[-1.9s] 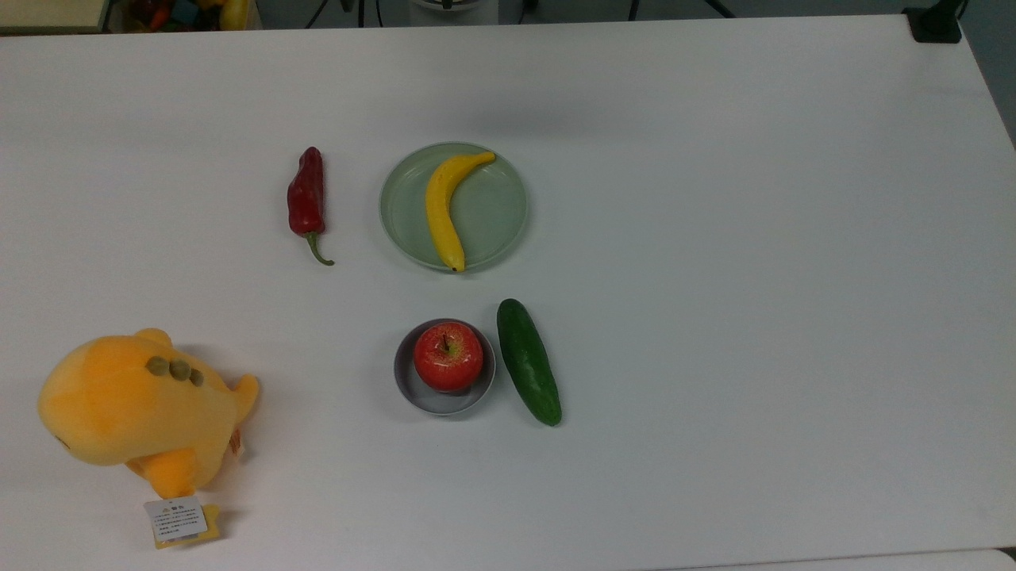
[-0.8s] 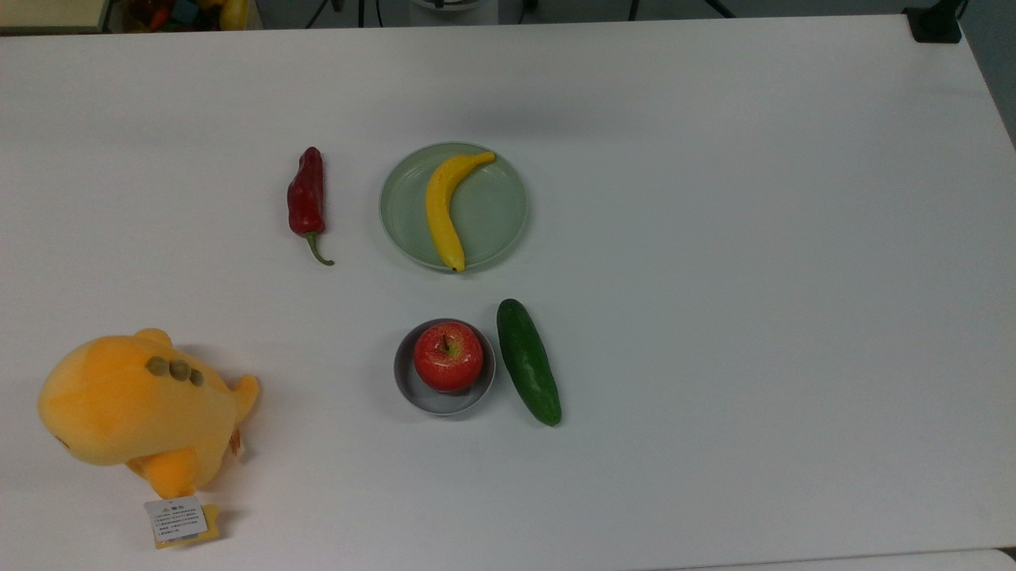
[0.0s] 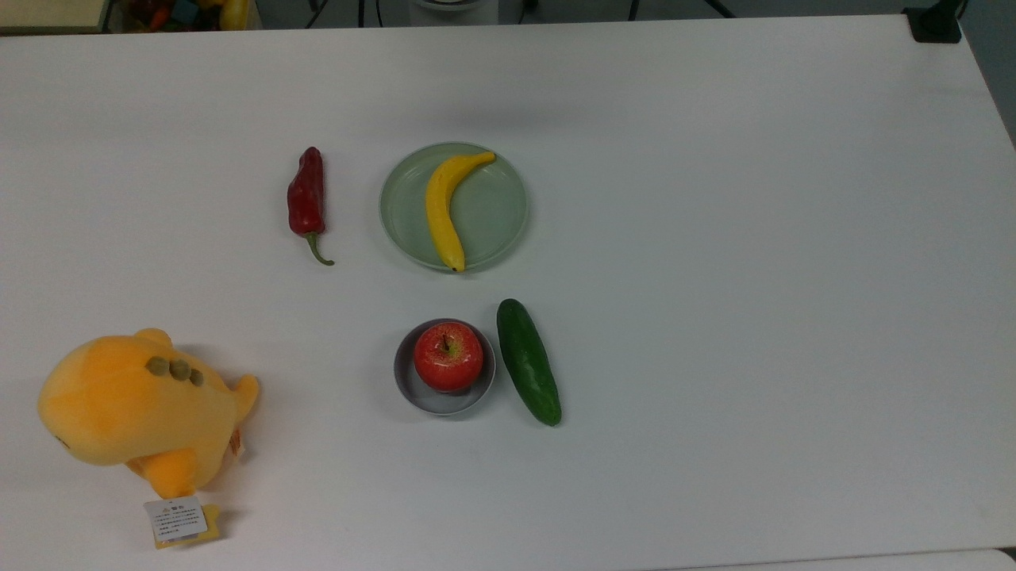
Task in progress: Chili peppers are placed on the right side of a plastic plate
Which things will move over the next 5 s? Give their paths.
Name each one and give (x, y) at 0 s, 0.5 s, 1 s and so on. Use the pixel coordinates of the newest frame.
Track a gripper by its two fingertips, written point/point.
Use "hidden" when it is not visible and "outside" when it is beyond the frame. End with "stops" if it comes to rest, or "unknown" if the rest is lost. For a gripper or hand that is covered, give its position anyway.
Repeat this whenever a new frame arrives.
red chili pepper: (308, 201) (308, 201) (308, 201) (308, 201) (308, 201) (308, 201) (308, 201) (308, 201) (303, 201) (295, 202) (281, 199)
gripper: (319, 4)/outside (318, 2)/outside (286, 45)/(371, 34) (271, 90)/(353, 82) (287, 132)/(362, 122) (284, 165)/(354, 157) (264, 180)/(332, 175) (254, 188)/(321, 185) (269, 193)/(314, 190) (274, 193)/(310, 191) (274, 192)/(299, 191)

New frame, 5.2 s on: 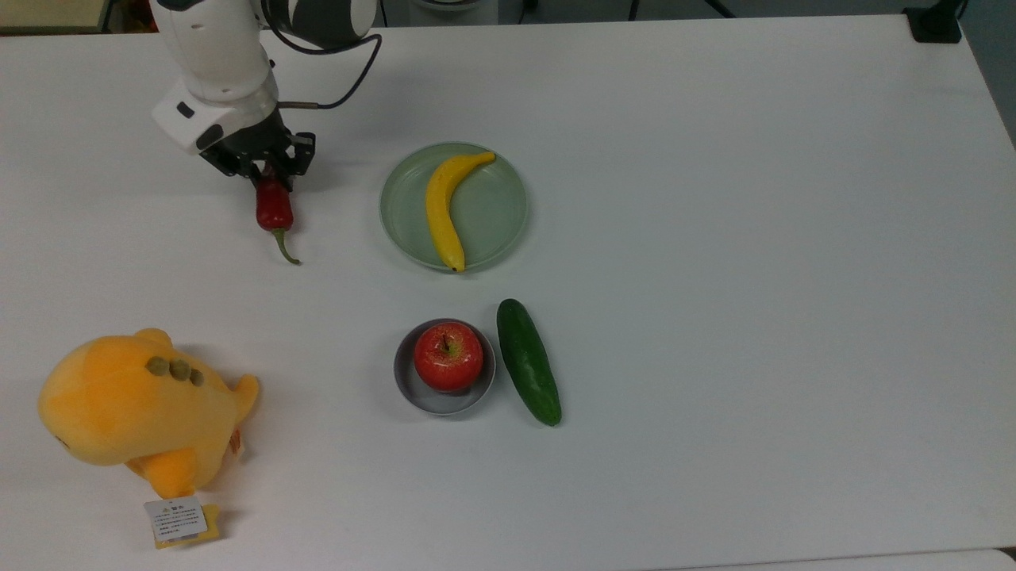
red chili pepper: (275, 197) (235, 180) (236, 149) (267, 149) (315, 177) (341, 196) (355, 205) stops
gripper: (263, 188)/(288, 187) (225, 172)/(251, 173) (227, 142)/(255, 142) (283, 139)/(311, 137) (317, 166)/(343, 164) (325, 190)/(349, 188) (343, 195)/(367, 193) (336, 195)/(376, 191) (318, 187)/(383, 182) (284, 107)/(359, 109) (276, 4)/(359, 16)

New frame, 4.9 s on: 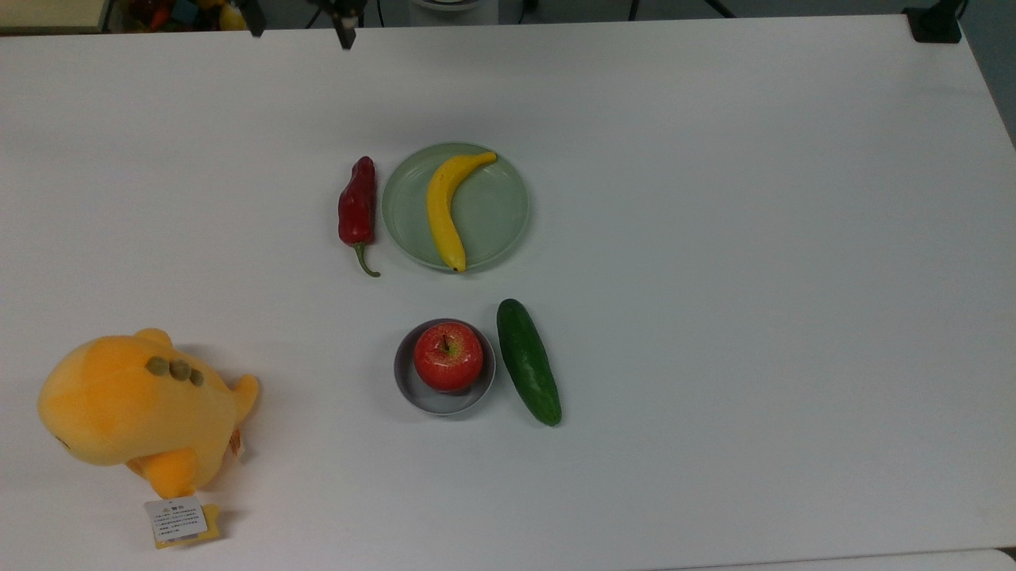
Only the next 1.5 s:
gripper: (263, 36)/(344, 47) outside (393, 4)/(481, 6) (380, 21)/(471, 19)

